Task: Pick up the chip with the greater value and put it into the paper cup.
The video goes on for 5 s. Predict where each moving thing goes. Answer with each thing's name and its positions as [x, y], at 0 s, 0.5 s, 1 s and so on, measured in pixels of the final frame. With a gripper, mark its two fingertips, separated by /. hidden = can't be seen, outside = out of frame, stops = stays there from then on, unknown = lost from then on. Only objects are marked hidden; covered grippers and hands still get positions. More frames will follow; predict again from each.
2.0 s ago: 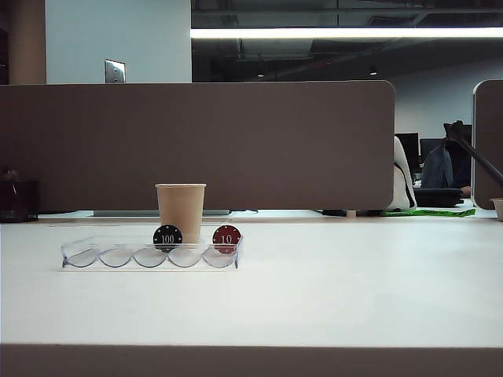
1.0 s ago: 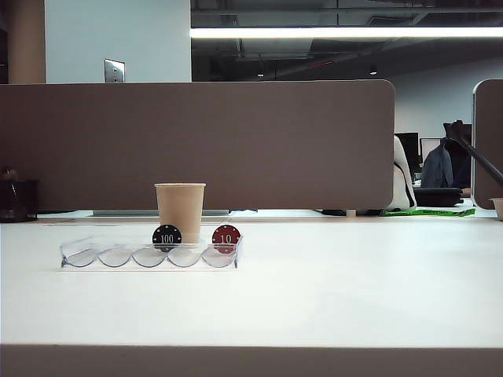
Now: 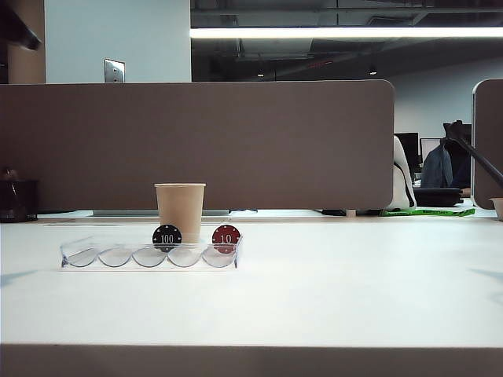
robot's left gripper: [32, 43]/[33, 43] [77, 84]/[77, 85] [122, 118]/[122, 118] [128, 121]/[128, 122] [137, 177]/[137, 177] [146, 167]/[147, 167] [150, 178]/[150, 179] [154, 170]/[156, 174] [156, 194]/[156, 200] [158, 207]/[157, 216] [165, 215]/[164, 224]
robot's right gripper: outside [337, 69]/[337, 69] [295, 90]/[295, 90] [279, 105]/[279, 105] [267, 122]/[267, 122] [249, 135]/[249, 135] [246, 137]/[246, 137] [230, 160]/[230, 160] [226, 153]/[226, 153] [223, 152]/[223, 152] [220, 152]/[220, 152]

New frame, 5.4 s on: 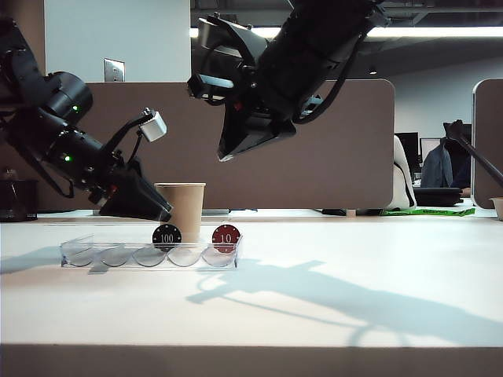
black 100 poker chip: [167, 239] [167, 239] [167, 239] [167, 239] [167, 239] [167, 239] [167, 239] [167, 239] [167, 239] [168, 237] [170, 201]
robot's left gripper: [170, 211]/[170, 220] [175, 213]/[175, 219] [173, 217]/[172, 224] [170, 222]/[169, 229] [169, 230]/[169, 236] [170, 230]/[170, 234] [170, 229]/[170, 234] [172, 227]/[172, 230] [172, 227]/[172, 229] [172, 228]/[172, 228] [173, 193]/[173, 194]

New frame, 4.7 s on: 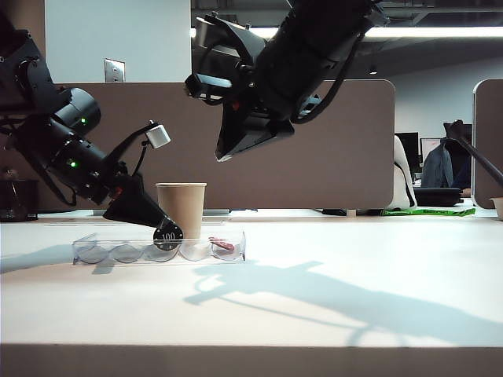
black 100 poker chip: [168, 236] [172, 173] [182, 134] [180, 162] hidden hidden hidden hidden hidden hidden hidden
robot's left gripper: [172, 227]/[172, 227] [173, 162]/[173, 163] [182, 121]/[183, 121] [180, 151]/[181, 152] [178, 150]/[181, 153] [157, 104]/[158, 104] [117, 72]/[118, 72] [76, 72]/[77, 72] [34, 39]/[35, 39] [22, 45]/[24, 45] [5, 13]/[6, 13]
robot's right gripper: [216, 154]/[216, 154] [217, 155]/[217, 155] [217, 155]/[217, 155] [217, 155]/[217, 155] [217, 153]/[217, 153] [284, 95]/[284, 95] [402, 78]/[402, 78] [469, 67]/[469, 67] outside outside outside

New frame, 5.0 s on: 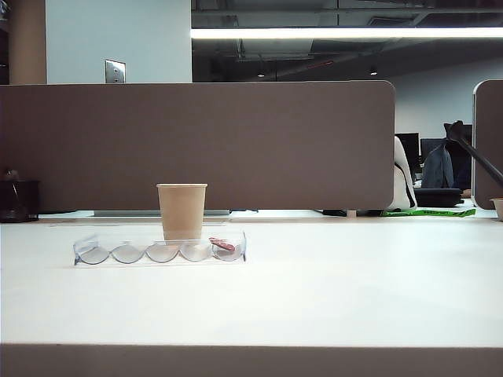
robot's left gripper: [5, 13]/[6, 13] outside outside outside outside outside outside outside outside stops

